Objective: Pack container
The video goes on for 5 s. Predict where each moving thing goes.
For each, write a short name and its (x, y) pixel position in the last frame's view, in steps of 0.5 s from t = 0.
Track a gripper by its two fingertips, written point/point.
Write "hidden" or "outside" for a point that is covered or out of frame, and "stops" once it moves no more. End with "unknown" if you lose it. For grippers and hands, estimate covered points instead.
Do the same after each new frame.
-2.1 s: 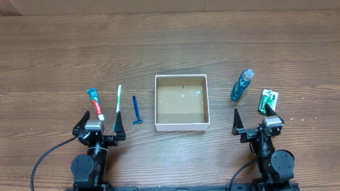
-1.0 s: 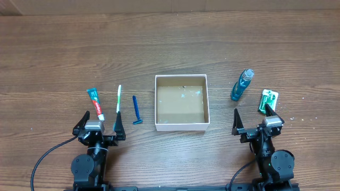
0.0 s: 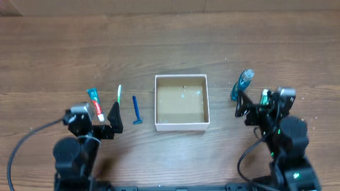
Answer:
blue mouthwash bottle: (242, 85) (242, 85) (242, 85) (243, 86) (244, 87) (180, 83) (167, 89) stops
robot's left gripper: (87, 104)/(116, 103) (86, 94)/(116, 89) stops
robot's right gripper: (240, 91)/(268, 92) (233, 61)/(261, 66) (230, 73)/(256, 80) (238, 76)/(249, 80) (244, 75)/(254, 78) (175, 77)/(185, 76) (162, 84)/(175, 82) (171, 60)/(203, 54) (276, 76)/(301, 91) (259, 100)/(281, 112) (263, 103)/(276, 110)

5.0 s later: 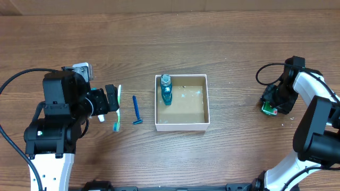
green soap packet: (271, 103) (236, 99) (200, 94) (185, 94) (189, 96) stops
blue razor: (137, 110) (137, 110) (137, 110) (137, 110) (137, 110) (137, 110) (137, 110) (137, 106) (138, 100) hidden (173, 113)
robot's left gripper: (86, 94)/(116, 90) (86, 94)/(116, 90) (86, 94)/(116, 90) (86, 94)/(116, 90) (86, 95)/(116, 90) (106, 95)/(134, 93) (121, 109)/(145, 105) (133, 107)/(136, 106) (135, 102)/(136, 102) (179, 92)/(179, 92) (175, 102)/(184, 112)
robot's right gripper: (263, 103)/(276, 110) (258, 92)/(269, 97) (192, 88)/(205, 85) (178, 96)/(192, 94) (181, 92)/(201, 88) (258, 75)/(285, 87) (255, 81)/(282, 93) stops

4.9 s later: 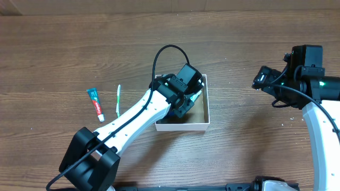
Colgate toothpaste tube: (96, 104) (96, 104) (96, 104) (97, 104) (96, 99) hidden (181, 110) (182, 117) stops
green and white toothbrush: (118, 108) (118, 108) (118, 108) (118, 108) (118, 108) hidden (118, 108) (118, 108) (118, 108) (121, 109) (141, 107)
robot's left gripper: (176, 99)/(183, 106) (103, 80)/(132, 81) (82, 109)/(104, 100) (98, 111)/(103, 108) (98, 104)/(99, 103) (176, 94)/(177, 95) (173, 103)/(181, 110) (94, 79)/(115, 76) (111, 105)/(131, 102) (120, 108)/(125, 108) (121, 106)/(121, 106)

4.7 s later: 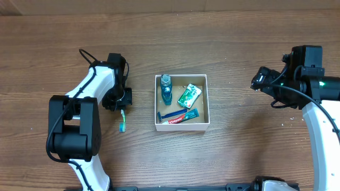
green and white toothbrush: (122, 109) (154, 105) (180, 103) (181, 107) stops
robot's left gripper: (122, 109)/(122, 109) (140, 78)/(141, 78) (180, 101)/(180, 101) (175, 83)/(185, 91) (82, 55)/(116, 50) (84, 61)/(116, 57) (86, 124)/(117, 121) (88, 133)/(118, 130) stops
robot's right gripper: (253, 81)/(279, 93) (254, 81)/(279, 93) (254, 81)/(279, 93) (254, 79)/(279, 90) (222, 63)/(249, 65) (227, 62)/(256, 65) (246, 106)/(275, 110) (246, 108)/(275, 112) (246, 115)/(274, 116) (241, 108)/(269, 106) (239, 109)/(268, 106)

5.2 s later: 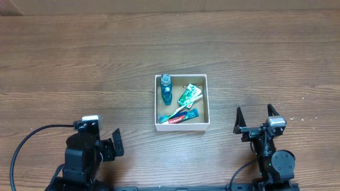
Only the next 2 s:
robot's left gripper: (88, 134)/(118, 131) (88, 112)/(117, 111) (92, 111)/(122, 113) stops

